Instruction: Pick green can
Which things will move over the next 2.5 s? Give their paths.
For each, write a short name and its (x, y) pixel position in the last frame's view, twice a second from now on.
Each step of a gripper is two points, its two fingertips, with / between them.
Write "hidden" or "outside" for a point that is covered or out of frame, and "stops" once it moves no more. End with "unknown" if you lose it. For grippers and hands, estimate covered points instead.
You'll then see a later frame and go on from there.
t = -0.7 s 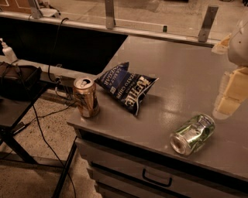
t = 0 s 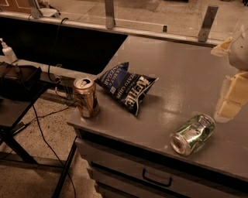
green can: (193, 135) (193, 135) (193, 135) (191, 134) (190, 131) (191, 129)
robot gripper: (212, 53)/(220, 120) (201, 69)/(218, 137) (188, 92)/(213, 157) (183, 114)/(199, 152) (186, 116)/(198, 146) (189, 114)/(200, 142)

